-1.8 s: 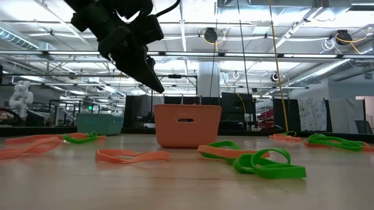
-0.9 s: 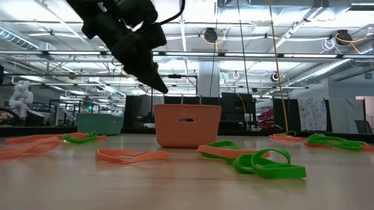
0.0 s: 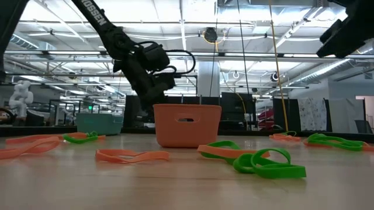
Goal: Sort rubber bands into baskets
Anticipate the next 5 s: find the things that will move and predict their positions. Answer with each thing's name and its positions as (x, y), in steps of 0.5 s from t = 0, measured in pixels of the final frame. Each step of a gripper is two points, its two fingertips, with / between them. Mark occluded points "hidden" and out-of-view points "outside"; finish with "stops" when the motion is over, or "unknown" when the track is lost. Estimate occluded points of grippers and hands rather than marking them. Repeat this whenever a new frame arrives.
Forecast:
blue rubber band: hidden hidden hidden hidden hidden (192, 81) (201, 62) (203, 61) (203, 64) (222, 55) (275, 36)
robot's left gripper: (168, 125)/(170, 124) (166, 138)/(169, 139) (165, 143)/(165, 143) (167, 107)/(167, 107) (169, 98)/(169, 98) (196, 72)/(196, 72) (202, 57)/(202, 57) (202, 56)/(202, 56) (203, 54)/(203, 54) (196, 65)/(196, 63) (159, 73)/(154, 71)
robot's right gripper: (322, 50)/(318, 54) (303, 29)/(298, 33) (300, 35)/(296, 38) (278, 50)/(277, 51) (256, 51)/(257, 52) (235, 58)/(237, 61) (218, 47)/(220, 59) (209, 48)/(212, 64) (209, 56)/(209, 60) (212, 49)/(212, 49) (259, 34)/(259, 34)

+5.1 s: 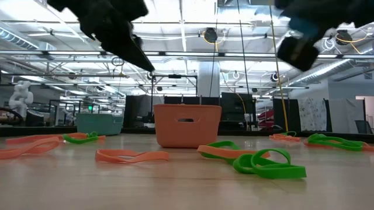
orange rubber band: (132, 156) (132, 156) (132, 156) (132, 156) (132, 156) (132, 156) (132, 156) (132, 156) (135, 155) (144, 150) (153, 112)
robot's left gripper: (153, 69)/(148, 66) (144, 55)/(139, 49) (143, 53)/(138, 46) (138, 38)/(131, 29) (129, 36)/(120, 25) (130, 76)/(127, 73) (121, 97)/(118, 98) (126, 93)/(120, 93) (126, 92)/(119, 91) (131, 83)/(125, 82) (129, 81)/(123, 80)
robot's right gripper: (282, 15)/(282, 15) outside outside outside outside (252, 38)/(253, 44) (211, 39)/(209, 47) (154, 93)/(153, 96) (152, 126)/(147, 127) (150, 166)/(146, 160) (157, 106)/(157, 107)

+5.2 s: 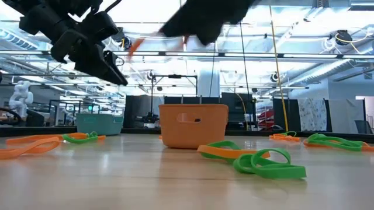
orange rubber band: (158, 43) (205, 58) (204, 98) (208, 107) hidden hidden hidden hidden hidden hidden hidden
robot's left gripper: (126, 84)/(120, 84) (125, 83)/(119, 83) (114, 70)/(110, 68) (116, 49)/(110, 44) (120, 50)/(115, 46) (124, 61)/(115, 58) (127, 58)/(121, 53) (127, 61)/(121, 58) (126, 63)/(121, 59) (126, 65)/(120, 62) (125, 67)/(119, 63)
robot's right gripper: (163, 36)/(163, 36) (205, 46)/(205, 46) (201, 91)/(201, 91) (206, 100)/(205, 101) (228, 79)/(228, 82) (277, 101)/(281, 102) (289, 130)/(294, 130) (294, 140)/(299, 139) (295, 143)/(296, 143) (259, 99)/(259, 99) (282, 105)/(282, 105)

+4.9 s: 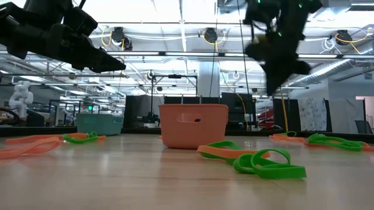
orange rubber band: (293, 139) (293, 139) (293, 139) (294, 140) (285, 114) (225, 69) (192, 82) hidden hidden hidden hidden
orange rubber band: (92, 137) (92, 137) (92, 137) (92, 137) (92, 137) (92, 137) (92, 137) (92, 137) (94, 137) (96, 137) (102, 132)
robot's left gripper: (125, 67)/(119, 63) (125, 67)/(119, 63) (125, 67)/(119, 64) (125, 67)/(119, 64) (125, 67)/(119, 64) (125, 67)/(119, 64) (124, 71)/(118, 67) (110, 96)/(105, 94) (112, 120)/(107, 122) (108, 137)/(103, 140) (118, 126)/(118, 126)
robot's right gripper: (268, 97)/(268, 97) (288, 127)/(295, 127) (292, 136)/(306, 134) (297, 143)/(303, 143) (289, 114)/(289, 114) (225, 68)/(225, 68) (195, 78)/(195, 78) (201, 96)/(202, 97) (200, 95)/(204, 98) (200, 96)/(204, 99) (185, 86)/(189, 90)

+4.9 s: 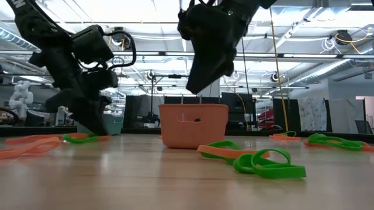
orange rubber band: (98, 138) (115, 108) (126, 82) (132, 75) (139, 69) (181, 80) (202, 93) hidden hidden hidden hidden
green rubber band: (93, 136) (110, 137) (121, 138) stops
robot's left gripper: (107, 136)/(107, 136) (124, 98)/(124, 98) (126, 75)/(126, 75) (132, 62)/(132, 62) (130, 66)/(128, 65) (128, 81)/(120, 79) (129, 91)/(122, 90) (129, 94)/(122, 93) stops
robot's right gripper: (189, 89)/(193, 93) (152, 57)/(157, 61) (139, 63)/(148, 69) (130, 55)/(145, 68) (141, 63)/(141, 63) (179, 72)/(179, 72) (200, 91)/(201, 91) (196, 98)/(198, 99) (184, 83)/(188, 84) (172, 110)/(177, 112) (174, 132)/(180, 134)

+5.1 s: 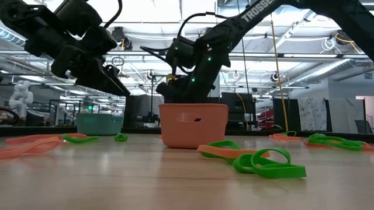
orange rubber band: hidden hidden hidden (181, 102) (183, 96) (195, 107) hidden hidden hidden hidden hidden
robot's left gripper: (129, 95)/(121, 94) (128, 96)/(120, 95) (127, 97)/(120, 96) (124, 101)/(116, 101) (126, 99)/(119, 99) (130, 94)/(124, 94) (129, 95)/(121, 93) (122, 98)/(111, 96) (119, 102)/(109, 99) stops
robot's right gripper: (175, 132)/(180, 134) (178, 137)/(178, 137) (172, 117)/(172, 117) (186, 98)/(186, 98) (188, 90)/(188, 90) (198, 103)/(200, 103) (201, 100)/(204, 100) (143, 63)/(144, 66) (61, 68)/(62, 69) (14, 114)/(17, 113) (25, 149)/(30, 146)

